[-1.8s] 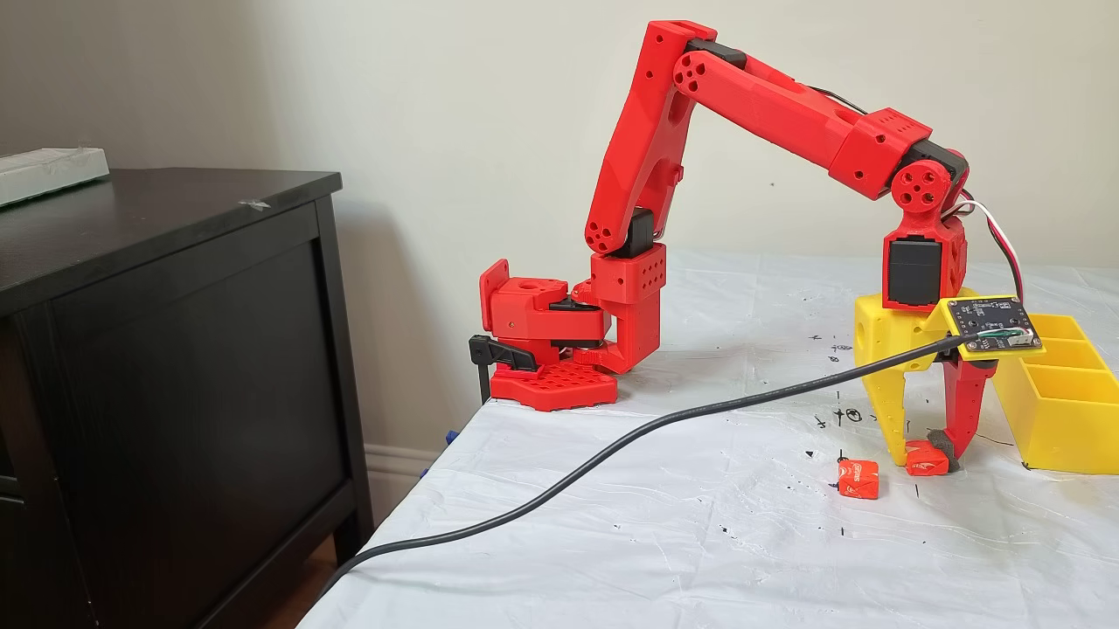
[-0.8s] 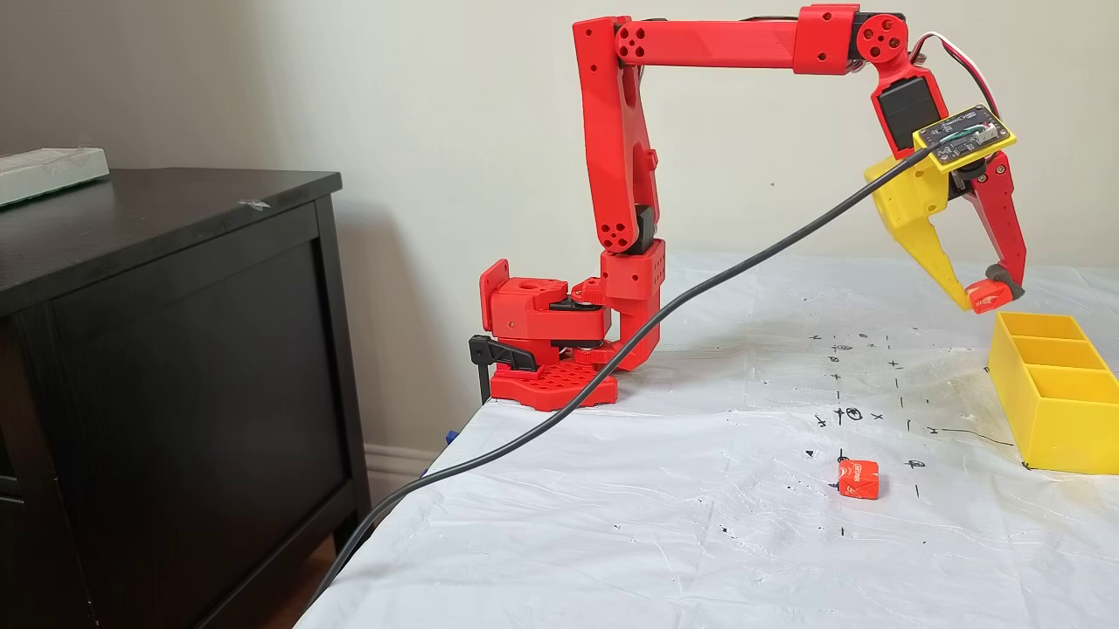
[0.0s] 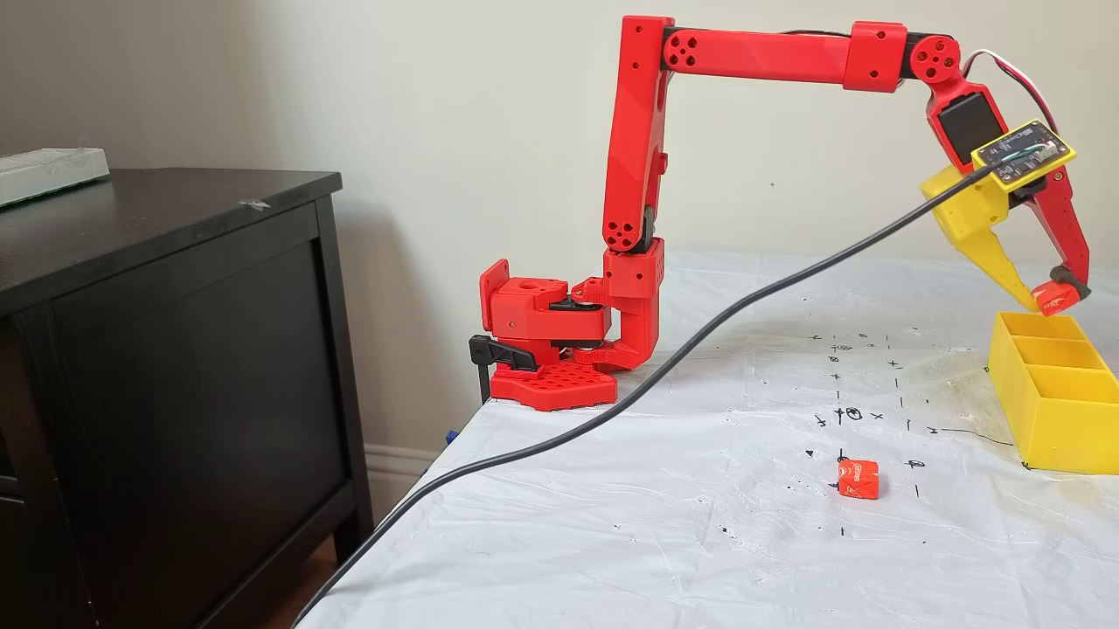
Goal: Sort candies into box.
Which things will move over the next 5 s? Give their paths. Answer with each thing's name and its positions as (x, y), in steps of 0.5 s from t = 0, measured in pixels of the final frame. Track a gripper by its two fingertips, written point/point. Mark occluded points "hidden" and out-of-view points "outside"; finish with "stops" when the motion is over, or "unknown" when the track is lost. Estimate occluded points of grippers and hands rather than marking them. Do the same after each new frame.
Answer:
red wrapped candy: (1056, 297) (1049, 313) (1081, 365) hidden hidden hidden hidden hidden hidden hidden hidden
yellow and red gripper: (1035, 309)/(1082, 292) (1028, 323)/(1075, 311) (1037, 316)/(1114, 285) (1034, 318)/(1112, 268) (1015, 324)/(1040, 312) (940, 359)/(952, 358) (851, 402)/(864, 402) (832, 422)/(892, 419) (812, 442)/(919, 435) (801, 460)/(912, 458) (792, 479)/(895, 482)

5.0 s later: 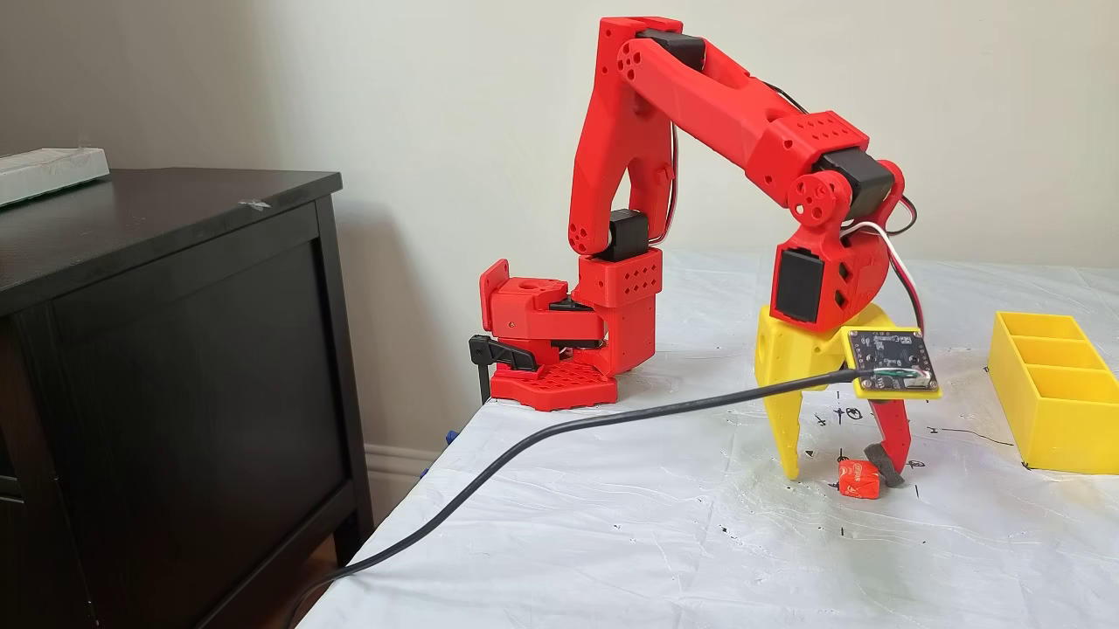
red wrapped candy: (858, 479) (858, 479) (858, 479) (848, 479) (848, 480) (930, 349) (991, 338) (1051, 327) (1077, 335) hidden hidden
yellow and red gripper: (792, 479)/(895, 482) (809, 482)/(907, 487) (813, 487)/(895, 494) (822, 491)/(879, 494) (822, 491)/(874, 494) (906, 363)/(956, 356) (966, 351)/(1018, 343) (1026, 339)/(1081, 330) (1055, 347)/(1110, 324) (1057, 346)/(1115, 296) (1032, 337)/(1082, 285)

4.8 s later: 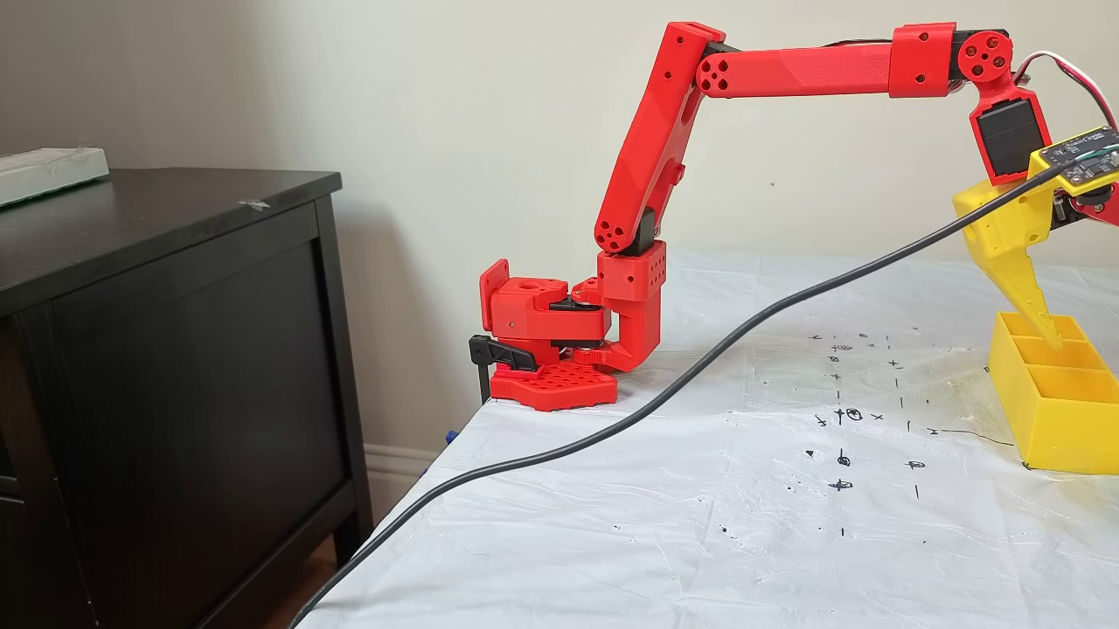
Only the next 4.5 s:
yellow and red gripper: (1058, 346)/(1117, 280) (994, 325)/(1027, 294) (921, 302)/(934, 297) (759, 342)/(769, 339) (757, 348)/(766, 342) (754, 353)/(764, 345) (736, 349)/(736, 343) (724, 346)/(719, 341) stops

